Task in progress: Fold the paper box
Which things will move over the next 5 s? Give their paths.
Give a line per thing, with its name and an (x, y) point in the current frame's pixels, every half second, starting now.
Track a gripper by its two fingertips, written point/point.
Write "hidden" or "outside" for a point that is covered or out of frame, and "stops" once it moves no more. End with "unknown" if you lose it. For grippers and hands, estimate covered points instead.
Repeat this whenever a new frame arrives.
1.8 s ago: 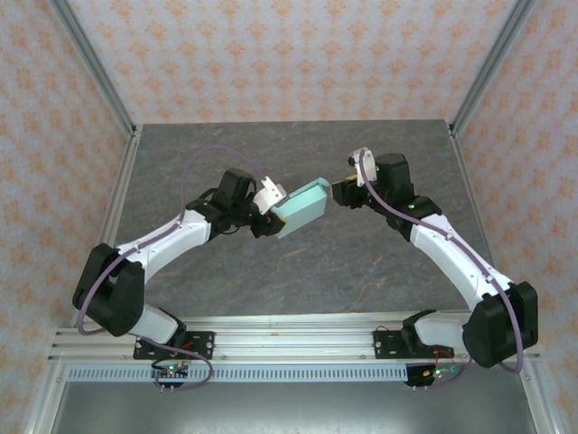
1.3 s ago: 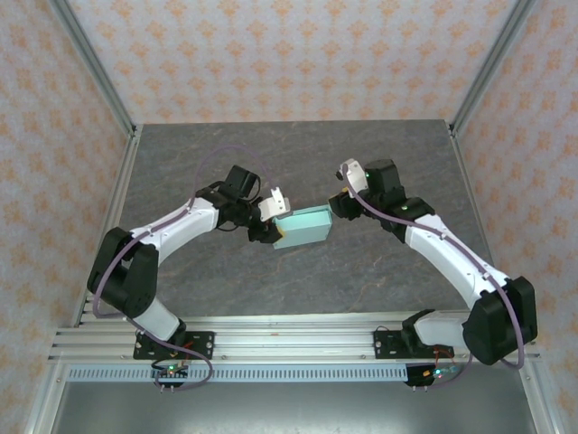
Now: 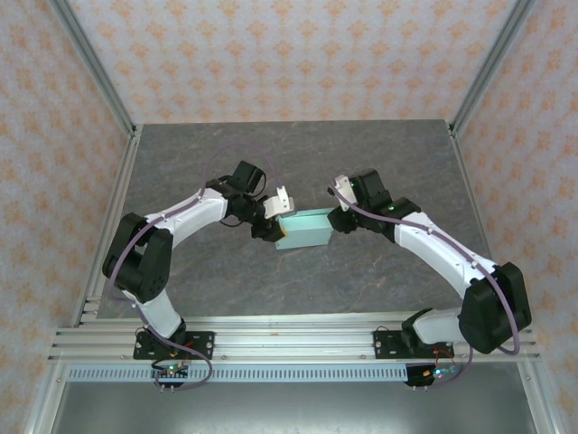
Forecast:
robot's right gripper: (333, 217)/(340, 212) (333, 220)/(340, 215) (334, 216)/(342, 211) (336, 215)/(344, 209) (335, 212)/(344, 205) (333, 212)/(338, 208) (330, 207)/(338, 202) (332, 208)/(334, 206) (329, 208)/(329, 208) stops

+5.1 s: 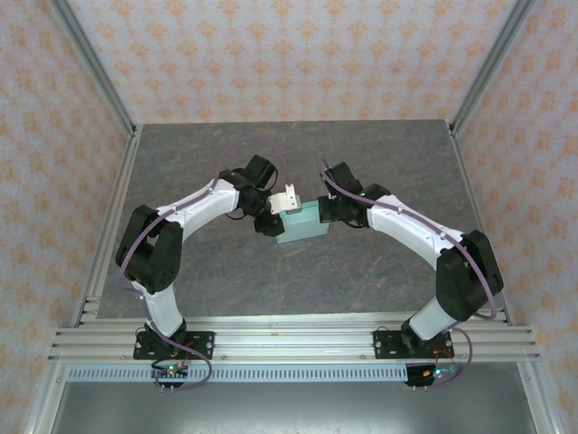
robot's left gripper: (279, 219)/(282, 230) (280, 219)/(282, 229) (279, 215)/(285, 230) (273, 209)/(282, 227) (266, 206)/(277, 216) (271, 212)/(275, 216) (274, 212)/(275, 212) stops

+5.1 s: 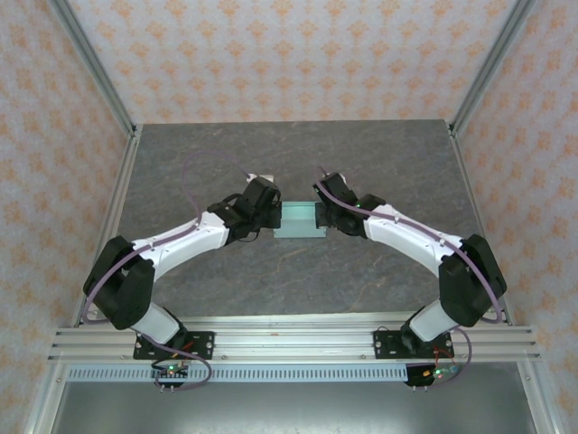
robot's left gripper: (273, 211)/(273, 211) (273, 214)/(273, 214) (272, 214)/(272, 214) (271, 214)/(271, 214) (272, 215)/(272, 215) (272, 216)/(272, 216) (272, 217)/(272, 217) (267, 218)/(273, 218) (266, 218)/(273, 219) (265, 221)/(276, 222) (263, 219)/(279, 221)
robot's right gripper: (328, 212)/(328, 212) (328, 213)/(328, 213) (324, 211)/(330, 210) (319, 210)/(332, 209) (319, 192)/(333, 191) (320, 205)/(333, 205) stops

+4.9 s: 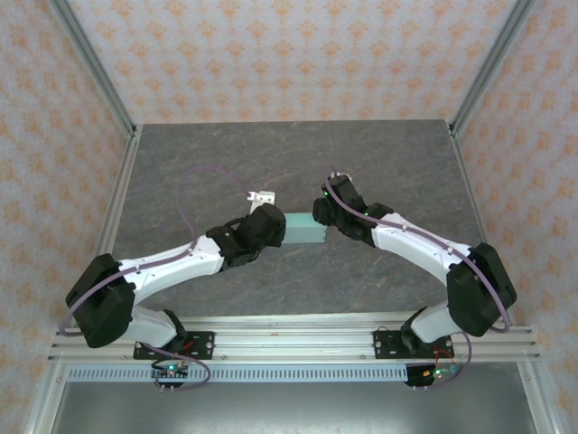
robot's left gripper: (263, 220)/(279, 221) (258, 215)/(277, 217) (256, 208)/(275, 208) (259, 212)/(276, 212) (262, 219)/(276, 218) (263, 222)/(276, 220) (265, 225)/(276, 223) (272, 225)/(276, 223) (268, 225)/(274, 223) (269, 227)/(277, 225) (273, 227)/(278, 226)
robot's right gripper: (319, 208)/(331, 208) (319, 207)/(331, 208) (319, 207)/(331, 208) (319, 209)/(331, 209) (320, 214)/(331, 215) (320, 215)/(331, 217) (320, 215)/(331, 216) (321, 216)/(332, 217) (320, 214)/(332, 215) (322, 218)/(328, 221) (326, 221)/(330, 223)

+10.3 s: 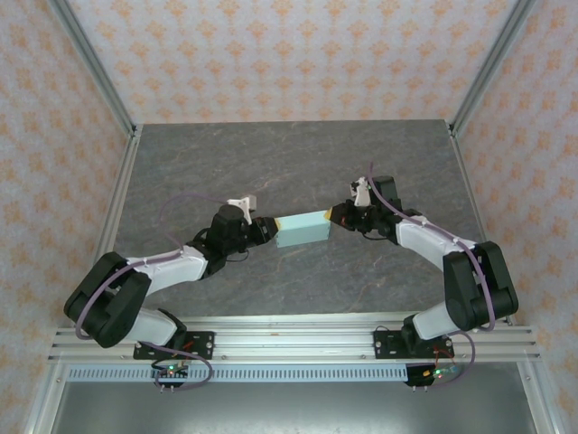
mint green paper box: (303, 229) (301, 226) (299, 226) (297, 231) (296, 237) (295, 238) (293, 233) (284, 195) stops
robot's left gripper: (273, 229)/(276, 228) (272, 225)/(278, 224) (271, 224)/(277, 222) (274, 235)/(282, 234) (265, 246)/(274, 245) (254, 242)/(268, 240) (266, 236)/(277, 233) (258, 200)/(270, 196) (242, 185)/(262, 181) (163, 210)/(198, 200) (160, 217)/(193, 210)
robot's right gripper: (331, 221)/(331, 221) (328, 213)/(331, 214) (324, 208)/(327, 210) (330, 223)/(333, 225) (327, 238)/(330, 239) (322, 231)/(332, 233) (311, 227)/(320, 230) (300, 190)/(308, 193) (313, 171)/(327, 174) (381, 186)/(413, 190) (400, 202)/(433, 212)

